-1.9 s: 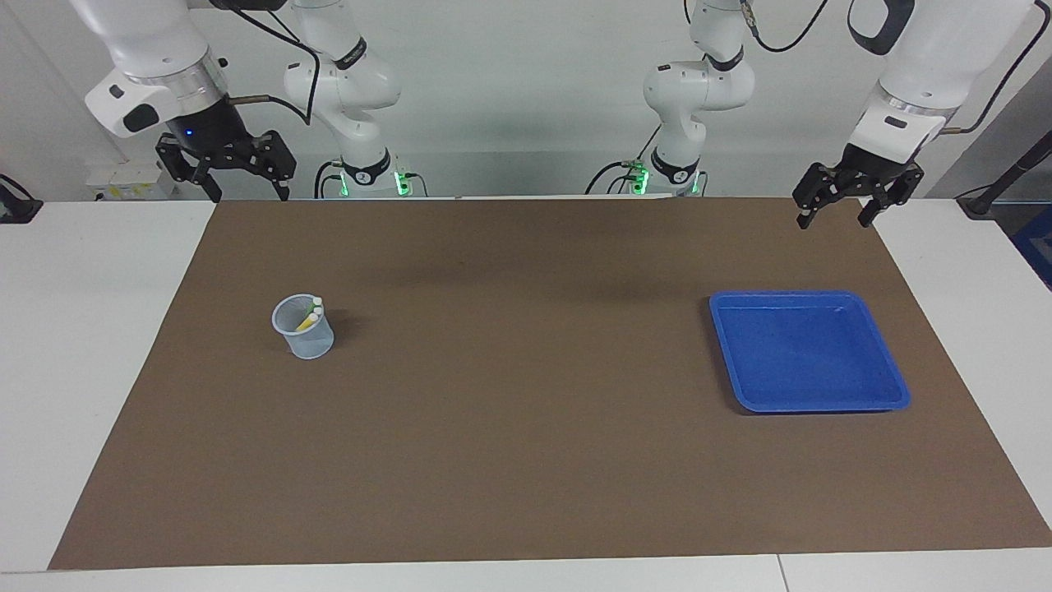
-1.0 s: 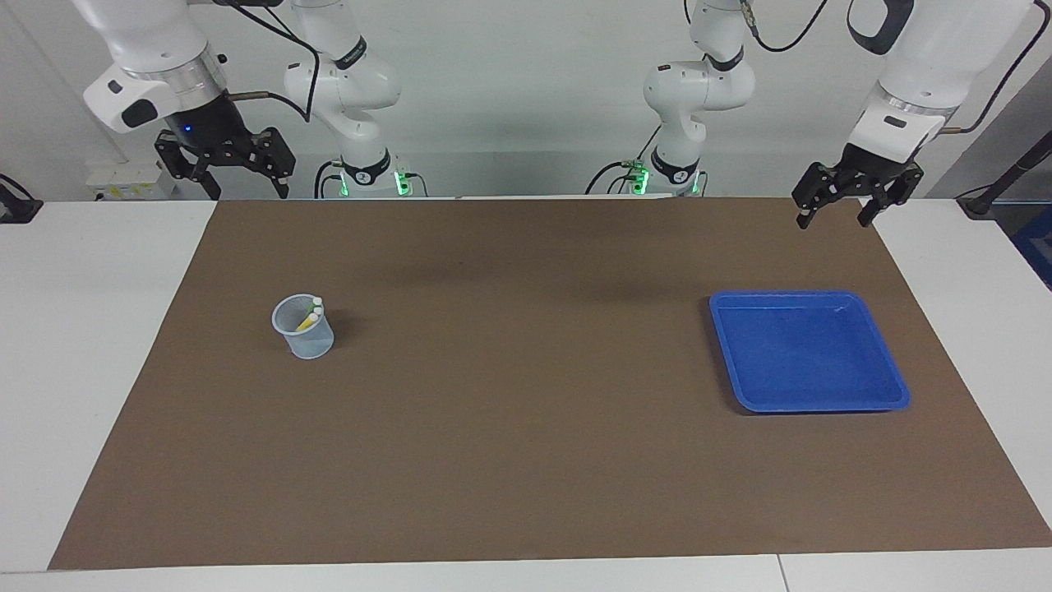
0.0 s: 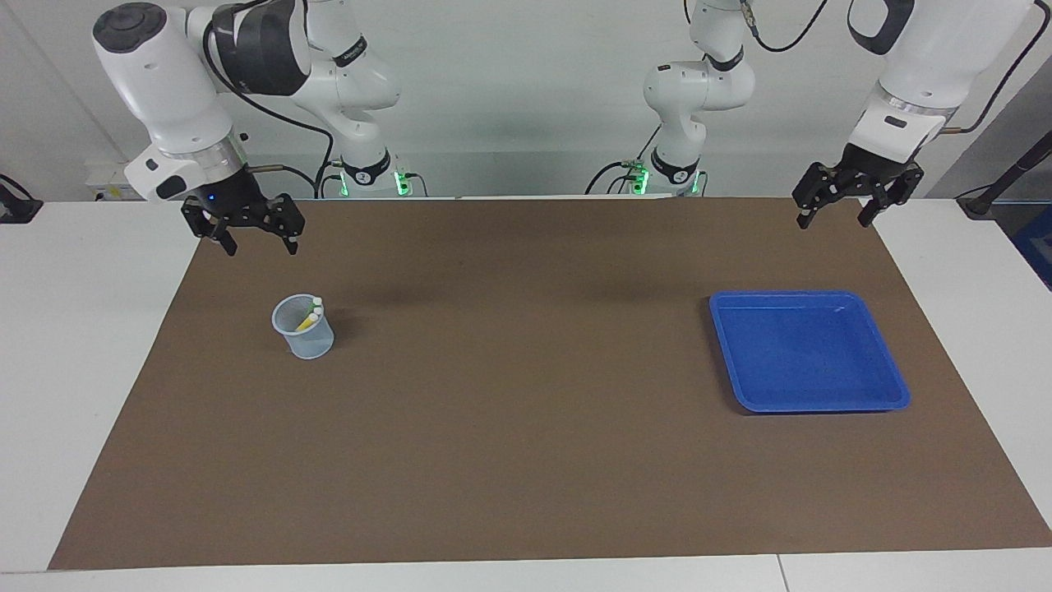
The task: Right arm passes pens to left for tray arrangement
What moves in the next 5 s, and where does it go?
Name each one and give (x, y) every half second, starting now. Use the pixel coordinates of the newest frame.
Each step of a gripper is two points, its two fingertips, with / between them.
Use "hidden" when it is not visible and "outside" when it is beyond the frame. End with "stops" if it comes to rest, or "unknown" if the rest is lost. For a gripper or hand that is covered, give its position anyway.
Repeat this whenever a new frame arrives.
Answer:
yellow pen: (306, 326) (306, 326) (306, 326) (306, 326) (306, 326) (306, 326) (306, 326) (306, 326) (305, 326) (296, 315) (292, 295)
robot's left gripper: (805, 224)/(862, 222) (806, 224)/(862, 221) (799, 224)/(855, 223) (792, 225)/(847, 225) (759, 230)/(806, 233) (718, 246)/(754, 250) (685, 262)/(712, 265) (677, 271)/(692, 273) stops
robot's right gripper: (235, 252)/(292, 251) (249, 293)/(301, 294) (277, 318)/(318, 321) (293, 318)/(331, 321) (302, 321)/(331, 324) (294, 321)/(323, 325) (298, 320)/(322, 323) (301, 320)/(320, 323) (302, 320)/(315, 321) (280, 305)/(290, 305) (263, 269)/(275, 269)

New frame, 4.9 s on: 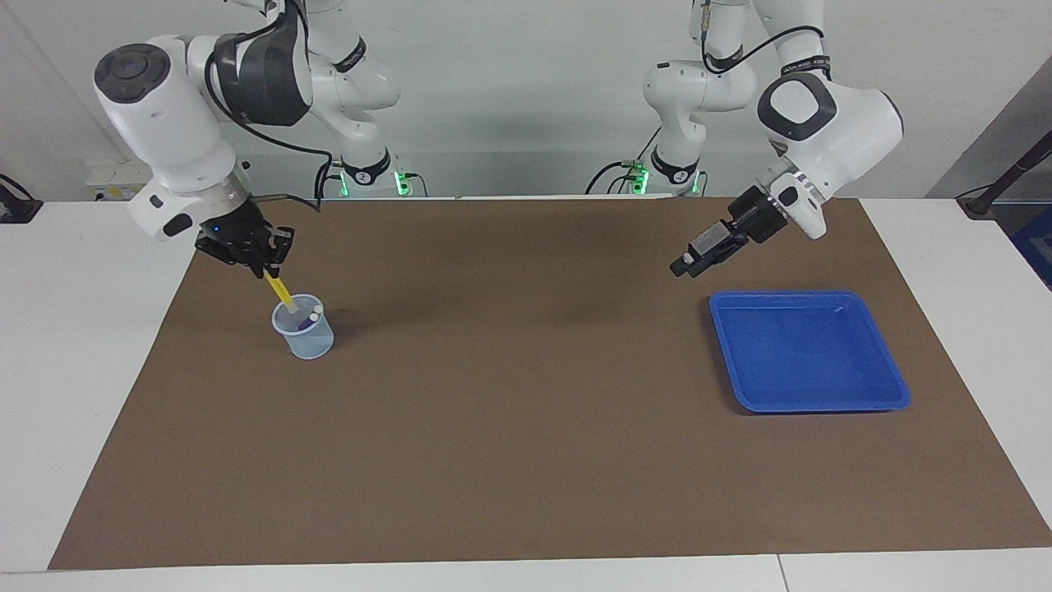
yellow pen: (283, 294) (333, 296) (412, 296) (510, 275) (563, 258) stops
robot's left gripper: (676, 273)/(690, 275) (672, 271)/(684, 273) (651, 269)/(660, 270) (629, 275)/(626, 272) (610, 282)/(598, 273) (602, 281)/(588, 271) (589, 281)/(577, 274) (585, 280)/(578, 276) stops
robot's right gripper: (263, 275)/(275, 275) (306, 264)/(317, 263) (391, 278)/(401, 277) (485, 250)/(493, 250) (543, 233)/(551, 233) (543, 234)/(551, 234) (543, 234)/(551, 234) (543, 233)/(550, 233) (543, 232)/(550, 232) (543, 232)/(550, 231) (533, 233)/(553, 231)

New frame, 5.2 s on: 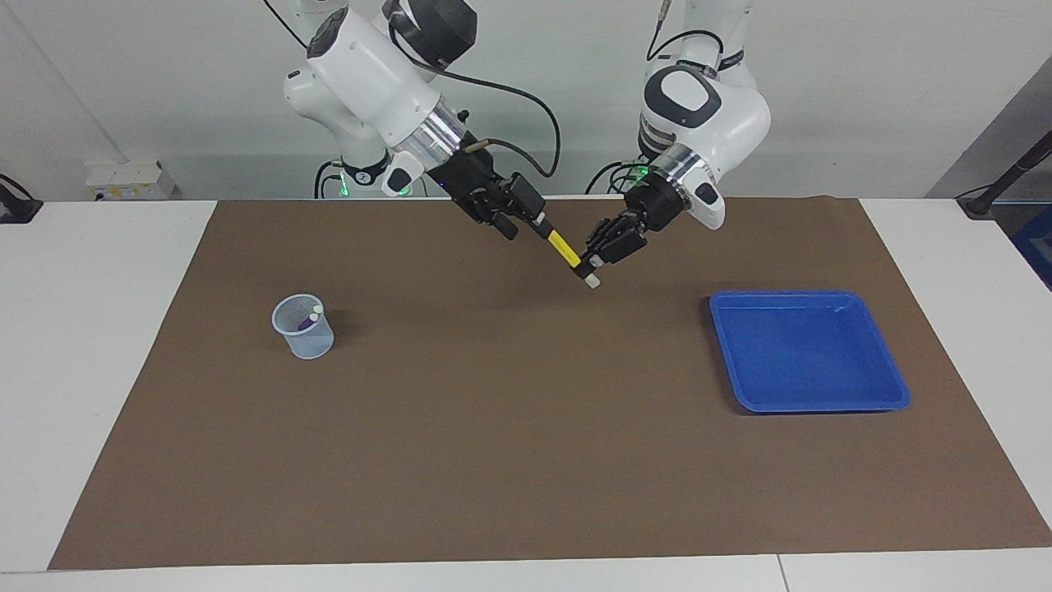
yellow pen: (569, 255) (567, 252) (626, 250) (676, 252) (723, 261) (744, 278) (754, 301) (756, 328) (759, 343) stops
purple pen: (306, 326) (306, 326) (306, 326) (306, 326) (306, 326) (306, 326) (306, 326) (306, 326) (305, 326) (300, 320) (292, 307)
robot's left gripper: (580, 275)/(577, 273) (577, 274)/(576, 272) (631, 270)/(634, 269) (684, 270)/(690, 270) (724, 278)/(731, 278) (744, 296)/(752, 296) (753, 319)/(760, 320) (755, 348)/(763, 348) (755, 363)/(762, 363) (763, 367)/(770, 367) (762, 369)/(770, 369)
robot's right gripper: (517, 235)/(548, 234) (423, 265)/(468, 263) (351, 291)/(403, 288) (310, 314)/(345, 312) (300, 313)/(337, 313) (300, 321)/(331, 322) (298, 322)/(328, 323) (302, 322)/(322, 323) (305, 322)/(317, 323) (300, 323)/(311, 323) (277, 311)/(288, 310)

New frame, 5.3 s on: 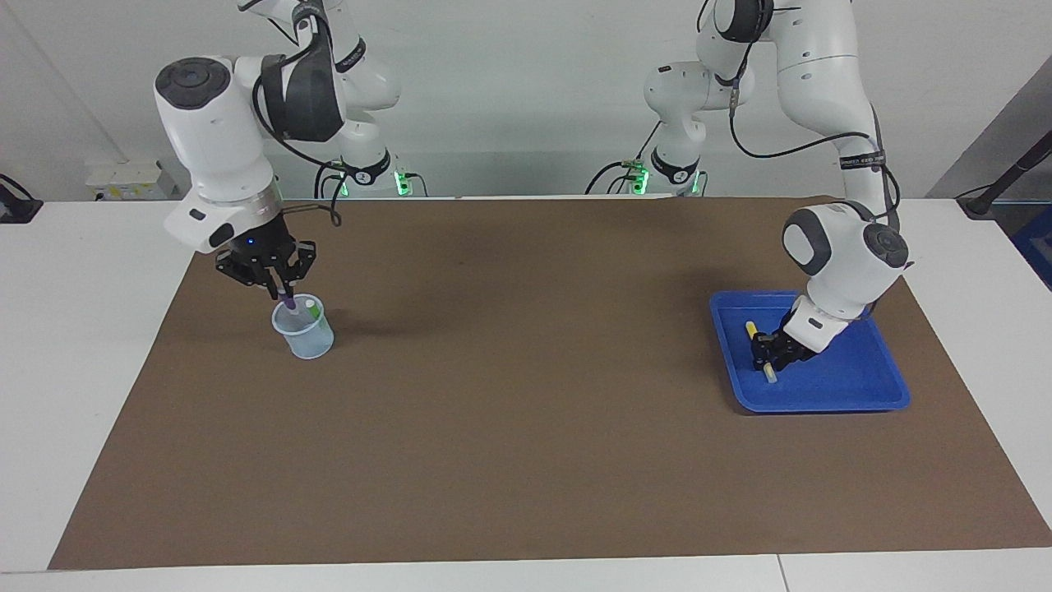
purple pen: (288, 301) (334, 288) (406, 280) (482, 275) (542, 268) (566, 271) (572, 272) stops
robot's left gripper: (758, 369)/(777, 369) (749, 368)/(781, 367) (746, 371)/(771, 362) (732, 358)/(741, 342) (695, 338)/(691, 315) (683, 312)/(666, 288) (634, 312)/(610, 289) (621, 308)/(596, 284) (623, 290)/(599, 268) (598, 280)/(578, 258) (598, 279)/(575, 257)
robot's right gripper: (277, 295)/(289, 294) (323, 279)/(335, 276) (384, 272)/(395, 270) (458, 267)/(468, 265) (514, 253)/(522, 253) (539, 262)/(547, 262) stops

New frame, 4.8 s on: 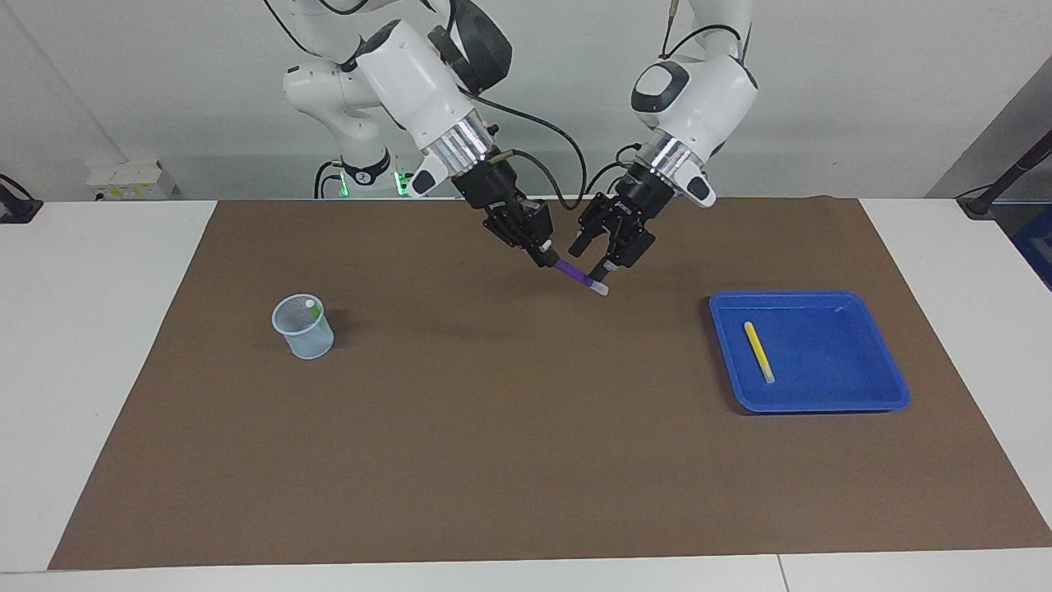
purple pen: (575, 273) (575, 273) (575, 273) (575, 273) (575, 273) (575, 272) (570, 270) (579, 270) (624, 269) (689, 265) (740, 278)
robot's left gripper: (594, 279)/(573, 256) (599, 278)/(575, 257) (591, 278)/(567, 259) (584, 283)/(565, 268) (579, 281)/(567, 273) (579, 281)/(573, 276) (572, 278)/(567, 274) (575, 280)/(571, 276) (620, 278)/(620, 274) (688, 269)/(692, 267) (749, 271)/(755, 270)
robot's right gripper: (547, 263)/(554, 263) (547, 264)/(554, 263) (546, 264)/(554, 263) (546, 264)/(554, 263) (546, 265)/(553, 264) (545, 266)/(552, 266) (534, 267)/(551, 267) (431, 286)/(474, 281) (329, 295)/(383, 290) (276, 301)/(327, 291) (290, 306)/(335, 297)

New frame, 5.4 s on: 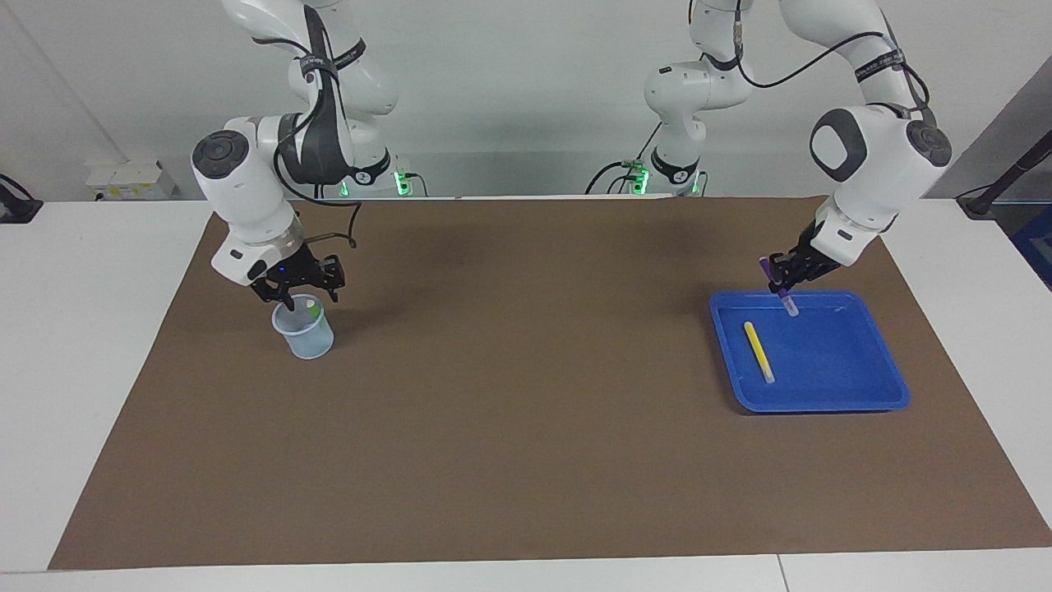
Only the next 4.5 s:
purple pen: (781, 288) (789, 311) (796, 332) (801, 341) stops
green pen: (314, 324) (314, 324) (314, 324) (314, 324) (303, 320) (306, 306) (362, 297) (440, 296) (523, 306) (579, 316)
robot's left gripper: (774, 291)/(781, 290) (784, 313)/(792, 313) (790, 337)/(798, 337) (797, 347)/(804, 346) (789, 349)/(811, 347) (789, 351)/(817, 346) (797, 347)/(821, 337) (781, 332)/(794, 318) (746, 319)/(749, 299) (723, 321)/(711, 301)
robot's right gripper: (294, 308)/(334, 299) (300, 311)/(331, 304) (307, 313)/(325, 309) (307, 313)/(317, 311) (288, 309)/(299, 307) (290, 291)/(301, 288) (343, 282)/(355, 279) (425, 280)/(435, 278) (504, 290)/(513, 289) (560, 301)/(568, 300)

